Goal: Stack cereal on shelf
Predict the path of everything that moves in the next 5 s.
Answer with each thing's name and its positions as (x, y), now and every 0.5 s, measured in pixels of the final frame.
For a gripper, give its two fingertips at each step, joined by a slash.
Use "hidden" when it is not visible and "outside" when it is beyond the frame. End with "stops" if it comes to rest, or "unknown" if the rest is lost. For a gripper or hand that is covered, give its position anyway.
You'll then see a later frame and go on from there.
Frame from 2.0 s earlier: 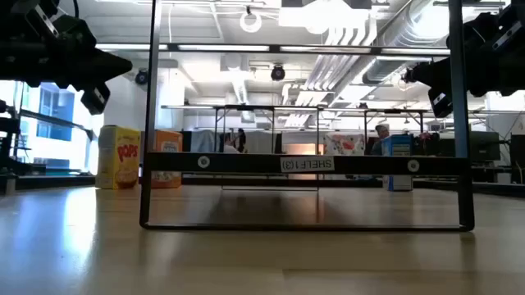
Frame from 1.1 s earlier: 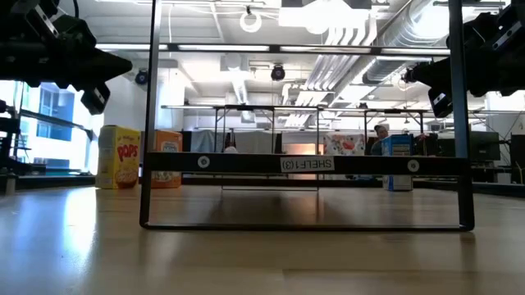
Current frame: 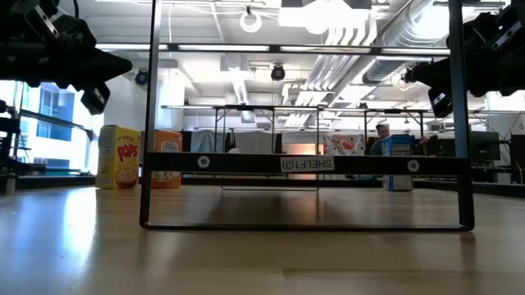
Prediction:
robot's right gripper: (413, 75)/(413, 76) (413, 75)/(413, 75) (413, 75)/(413, 75) (413, 75)/(413, 75) (413, 75)/(413, 76) (413, 75)/(413, 75) (413, 75)/(413, 75) (410, 30)/(410, 30) (377, 49)/(387, 63) (382, 117)/(405, 118) (385, 136)/(409, 136)

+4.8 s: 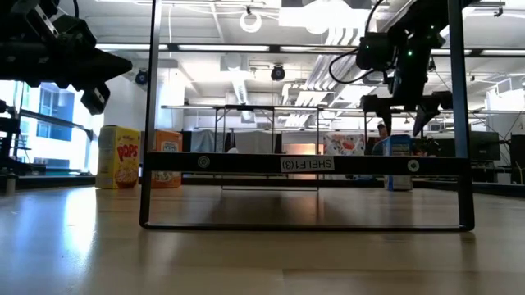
blue Rice Krispies cereal box: (398, 163) (398, 163) (396, 163) (396, 162) (398, 163) (401, 163) (400, 157) (376, 99) (334, 77) (306, 107) (294, 127)
robot's right gripper: (389, 137)/(413, 136) (386, 136)/(410, 136) (380, 143)/(403, 144) (382, 139)/(406, 140) (383, 140)/(407, 141) (387, 151)/(410, 150) (396, 152)/(404, 151) (372, 84)/(375, 91) (331, 53)/(332, 61) (298, 94)/(303, 97) (286, 111)/(292, 115)

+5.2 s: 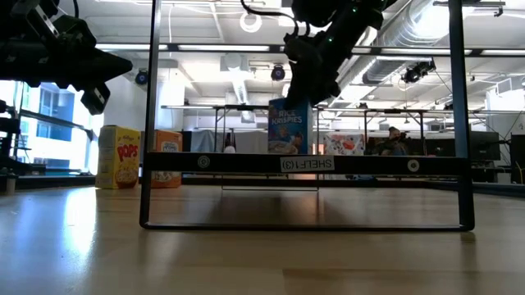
robot's right gripper: (286, 109)/(295, 115) (297, 91)/(302, 98) (322, 100)/(326, 104) (328, 121)/(329, 121) (313, 127)/(313, 127) (312, 124)/(312, 124) (311, 124)/(311, 124) (318, 117)/(318, 117) (290, 52)/(290, 52) (249, 98)/(249, 98) (258, 119)/(258, 119)

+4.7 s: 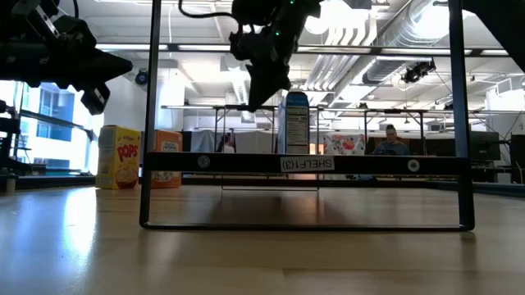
blue Rice Krispies cereal box: (294, 129) (294, 129) (296, 129) (300, 129) (304, 129) (317, 137) (348, 157) (378, 178) (384, 182) stops
robot's right gripper: (252, 111)/(252, 111) (262, 119)/(262, 119) (274, 128)/(274, 128) (262, 155)/(262, 155) (277, 160)/(277, 160) (285, 164)/(285, 164) (278, 161)/(278, 161) (308, 122)/(308, 122) (415, 134)/(416, 134) (402, 132)/(418, 142) (392, 126)/(407, 138)

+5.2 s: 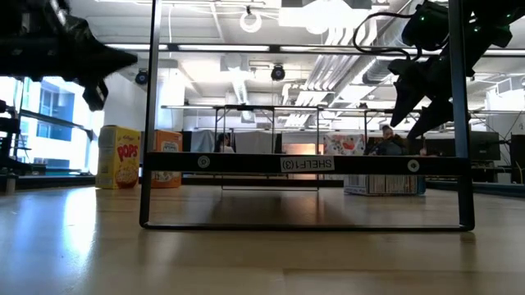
blue Rice Krispies cereal box: (384, 182) (384, 182) (384, 182) (384, 182) (384, 182) (384, 182) (384, 182) (378, 176) (377, 156) (375, 158) (405, 175)
robot's left gripper: (139, 57)/(139, 57) (146, 34)/(145, 28) (215, 58)/(222, 36) (293, 92)/(305, 74) (351, 121)/(351, 121) (357, 167)/(357, 167) (353, 175)/(353, 175) (351, 178)/(351, 178) (352, 178)/(352, 178) (362, 170)/(362, 170) (365, 163)/(365, 163)
robot's right gripper: (391, 126)/(407, 138) (395, 130)/(416, 142) (392, 150)/(411, 159) (394, 164)/(409, 173) (404, 160)/(419, 169) (406, 164)/(423, 170) (414, 180)/(414, 181) (394, 177)/(394, 177) (385, 136)/(385, 136) (375, 115)/(375, 115) (371, 121)/(371, 121)

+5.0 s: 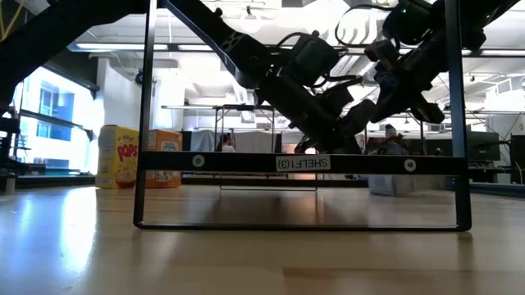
blue Rice Krispies cereal box: (405, 175) (421, 182) (421, 182) (418, 182) (416, 182) (407, 177) (401, 166) (390, 160) (386, 159) stops
robot's left gripper: (365, 163)/(365, 163) (362, 146)/(362, 146) (384, 147)/(384, 147) (388, 156)/(388, 156) (392, 157)/(392, 157) (387, 170)/(387, 170) (380, 172)/(380, 172) (366, 178)/(366, 178) (343, 168)/(343, 168) (344, 109)/(344, 109) (354, 115)/(354, 115)
robot's right gripper: (371, 121)/(371, 121) (438, 144)/(438, 144) (458, 157)/(458, 157) (459, 176)/(459, 176) (446, 184)/(446, 184) (431, 179)/(431, 179) (412, 145)/(412, 145) (393, 127)/(393, 127) (381, 116)/(381, 116) (364, 60)/(364, 60) (373, 51)/(373, 51)

